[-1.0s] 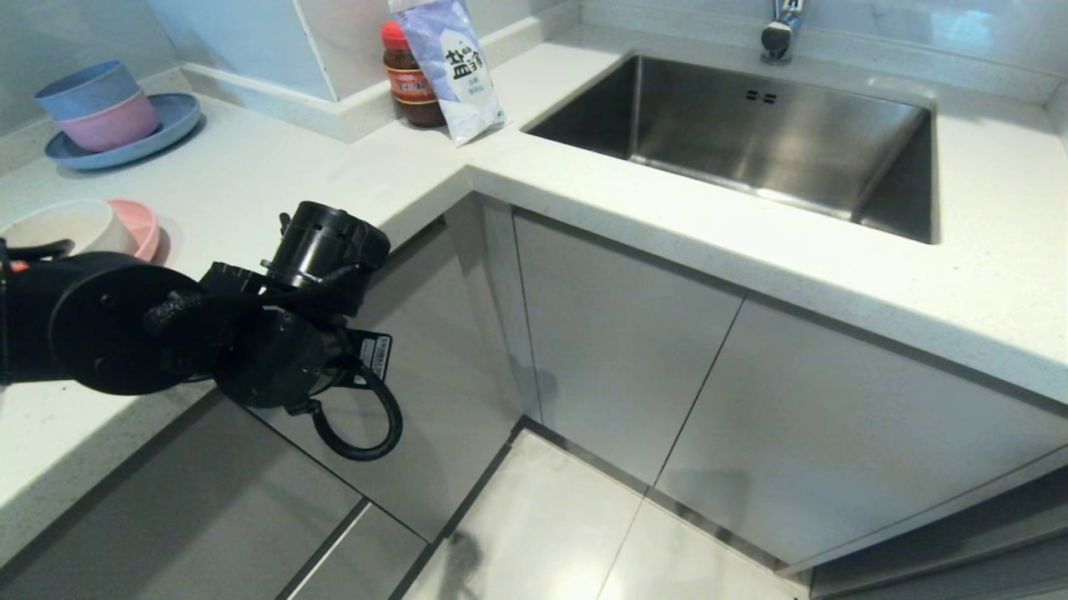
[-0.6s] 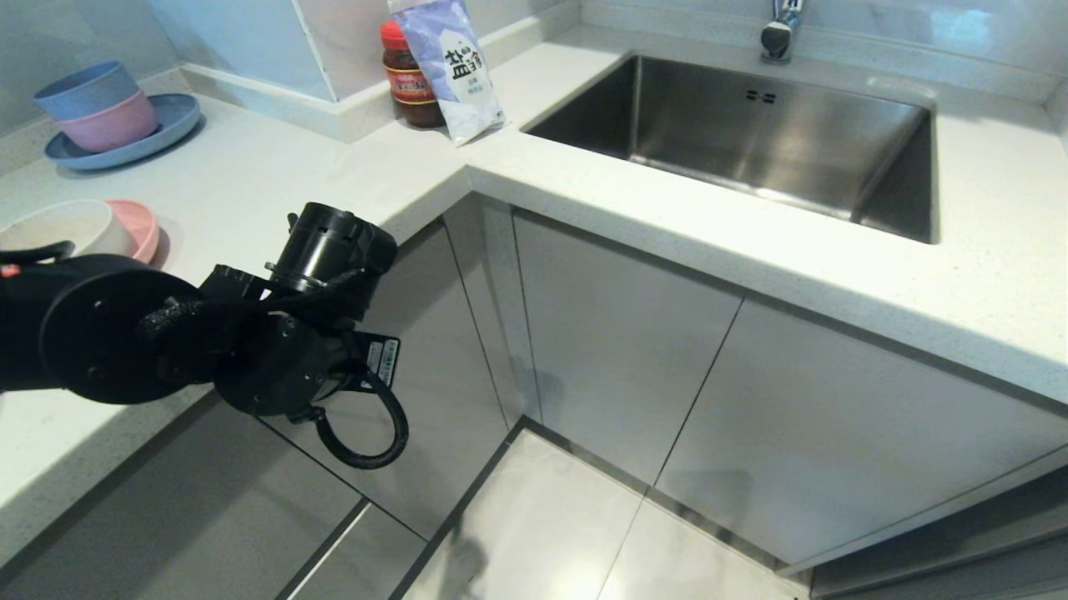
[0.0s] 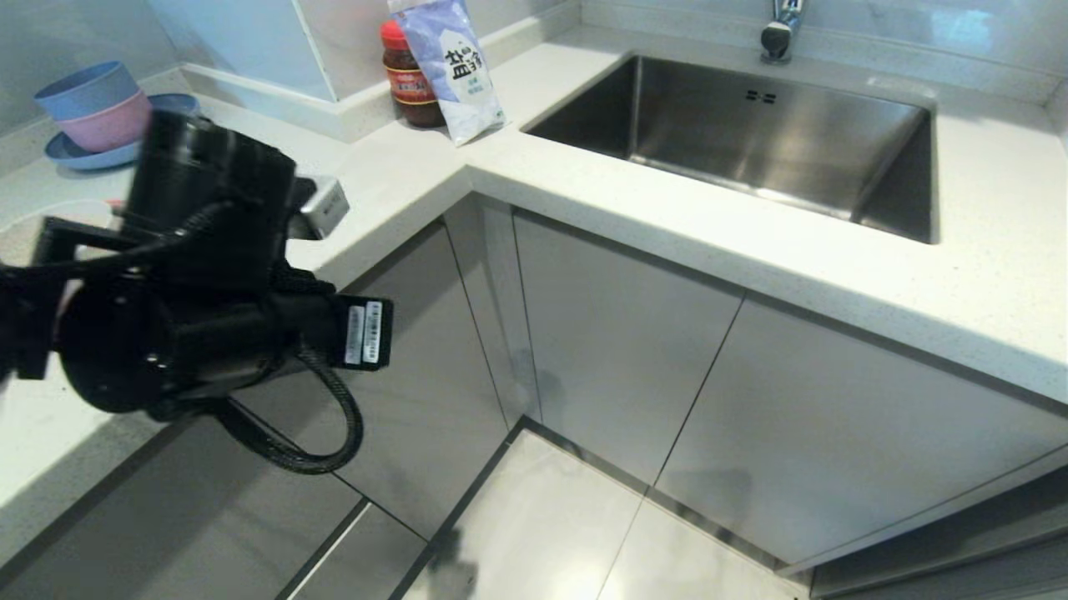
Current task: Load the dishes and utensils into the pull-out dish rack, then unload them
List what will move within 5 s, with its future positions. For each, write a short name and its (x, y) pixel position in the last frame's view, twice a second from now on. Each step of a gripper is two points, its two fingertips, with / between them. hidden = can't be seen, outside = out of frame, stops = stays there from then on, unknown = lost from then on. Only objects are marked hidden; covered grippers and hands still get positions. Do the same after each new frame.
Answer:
grey cabinet door: (384, 380) (384, 380) (384, 380) (384, 380) (384, 380) (384, 380) (393, 390) (405, 402) (417, 415) (429, 436) (437, 457)
robot's left gripper: (371, 321)/(372, 321) (191, 195)/(193, 195) outside outside outside outside stops

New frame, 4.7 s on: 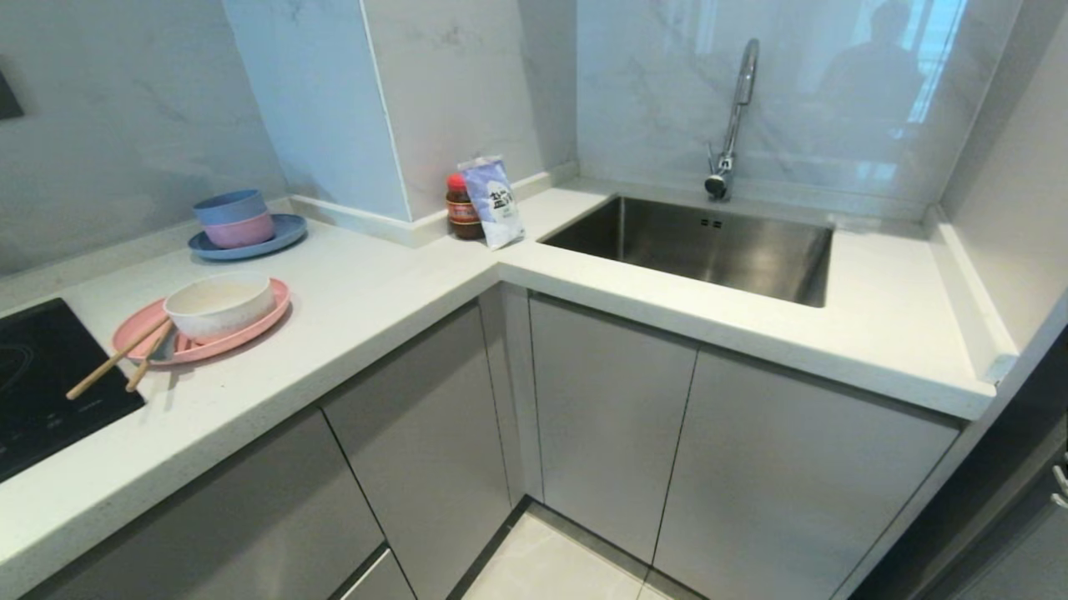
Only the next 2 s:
grey cabinet door: (432, 445) (442, 467) (446, 480) stops

